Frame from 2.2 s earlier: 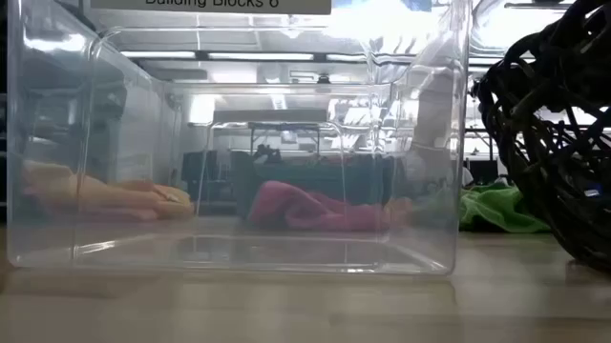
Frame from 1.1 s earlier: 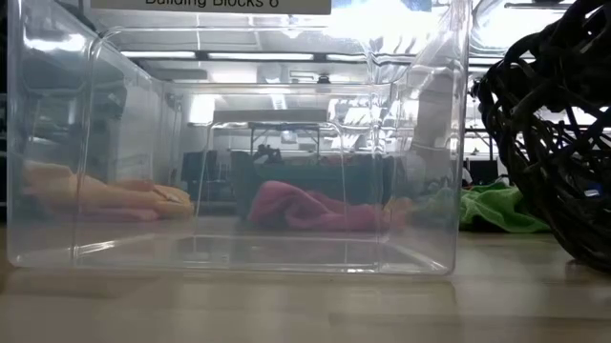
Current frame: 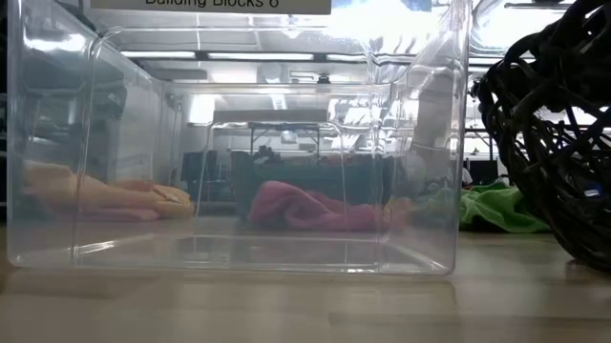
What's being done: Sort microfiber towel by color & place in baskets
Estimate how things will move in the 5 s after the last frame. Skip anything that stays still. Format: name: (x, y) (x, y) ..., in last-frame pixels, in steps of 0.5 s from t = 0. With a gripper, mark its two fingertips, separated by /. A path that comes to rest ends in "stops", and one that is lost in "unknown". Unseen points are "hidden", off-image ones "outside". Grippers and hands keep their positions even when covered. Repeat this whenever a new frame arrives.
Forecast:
bright green towel: (482, 208) (482, 208) (482, 208) (482, 208) (482, 208) (482, 209) (460, 171) (368, 54) (307, 96) (317, 149) (329, 160)
robot's right gripper: (483, 83)/(483, 83) (483, 83)/(483, 83) (483, 83)/(483, 83) outside (454, 157)/(480, 166) (443, 202)/(478, 209) (432, 111)/(432, 111) outside (317, 61)/(317, 61) (309, 83)/(309, 83) (330, 105)/(330, 105)

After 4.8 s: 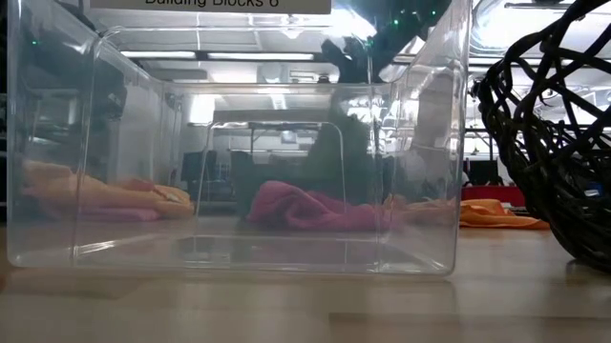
bright green towel: (334, 155) (322, 166) (321, 174) (322, 177) (324, 182) stops
robot's left gripper: (138, 45)/(136, 43) (138, 45)/(136, 43) (138, 45)/(136, 43) (138, 45)/(136, 43) (138, 45)/(136, 43) (138, 45)/(136, 43) outside outside outside outside outside
robot's right gripper: (333, 105)/(333, 105) (316, 122)/(316, 122) (309, 130)/(316, 135) (312, 88)/(325, 112) (318, 155)/(319, 156) (322, 170)/(324, 170) (327, 85)/(336, 96) (345, 49)/(357, 67) (371, 46)/(384, 63) (385, 46)/(396, 63) (384, 43)/(395, 61)

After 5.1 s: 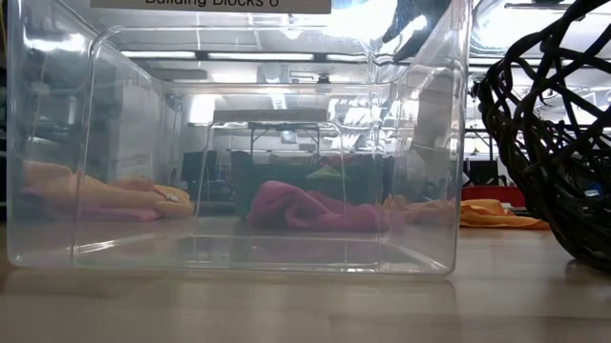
dark green towel: hidden hidden hidden hidden hidden (282, 61) (295, 147) (297, 160) (293, 168) stops
robot's left gripper: outside outside outside outside outside outside (289, 103)/(289, 103) (292, 141)/(293, 141) (287, 113)/(295, 111) (229, 4)/outside outside
robot's right gripper: (384, 44)/(395, 62) (384, 45)/(396, 63) (384, 45)/(396, 63) (383, 45)/(395, 62) (376, 38)/(387, 56) (370, 31)/(381, 50) (370, 32)/(382, 51) (370, 34)/(383, 52) (370, 34)/(383, 52) (369, 26)/(379, 47) (369, 25)/(379, 46)

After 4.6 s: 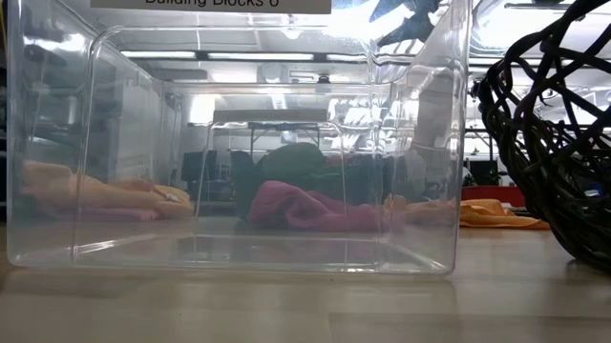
orange towel with white tag: (466, 213) (466, 213) (466, 213) (466, 213) (466, 213) (466, 213) (463, 208) (456, 193) (424, 140) (344, 51) (320, 38)
robot's left gripper: outside outside outside outside outside (275, 2)/outside (250, 45)/(256, 29) outside outside outside outside
robot's right gripper: (369, 25)/(379, 46) (369, 25)/(379, 46) (369, 25)/(379, 46) (369, 25)/(379, 46) (399, 70)/(412, 84) (440, 170)/(459, 176) (435, 208)/(458, 209) (459, 217)/(461, 216) (396, 56)/(396, 56) outside outside

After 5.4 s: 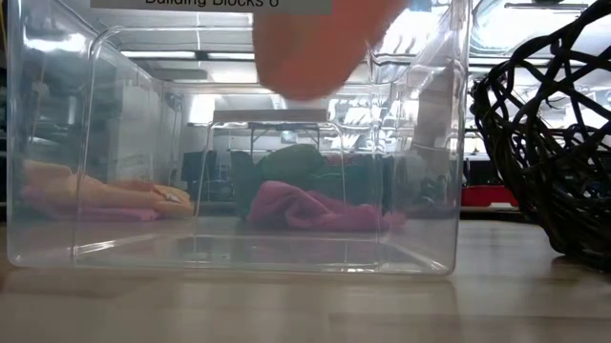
orange towel with white tag: (320, 24) (313, 43) (280, 96) (260, 141) (262, 161) (267, 164) (254, 183) stops
orange towel: (101, 192) (101, 192) (101, 192) (101, 192) (101, 192) (101, 192) (101, 192) (101, 192) (101, 192) (102, 192) (126, 173)
robot's left gripper: outside outside outside outside outside outside outside (244, 46)/(253, 40) (152, 146)/(162, 150) (133, 172)/(142, 177) (145, 163)/(146, 163)
robot's right gripper: outside outside outside outside outside outside/(310, 19) outside/(365, 17) (461, 10)/(478, 34) (471, 7)/(499, 52) outside/(469, 48) outside/(467, 49)

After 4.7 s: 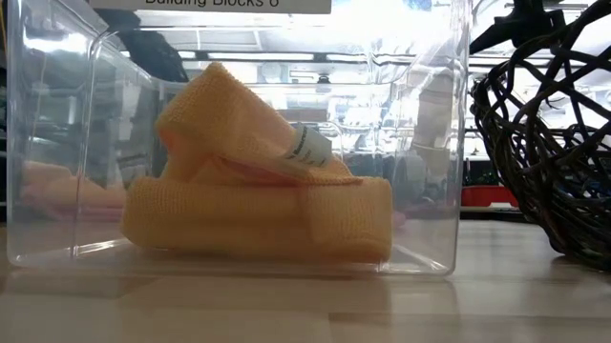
orange towel with white tag: (254, 183) (254, 183) (254, 183) (254, 183) (254, 191) (254, 195) (255, 201) stops
orange towel: (103, 192) (141, 161) (184, 107) (229, 47) (238, 37) (191, 86) (195, 137) (199, 148) stops
robot's left gripper: (128, 182)/(134, 188) (159, 116)/(159, 116) outside outside outside outside outside (200, 39)/(194, 25) (116, 158)/(119, 159) (130, 189)/(130, 195) (135, 199)/(135, 199)
robot's right gripper: outside/(469, 48) outside/(467, 49) outside/(462, 49) (427, 1)/(447, 46) (424, 9)/(442, 51) (425, 10)/(442, 51) (424, 10)/(442, 51) (418, 6)/(437, 48) stops

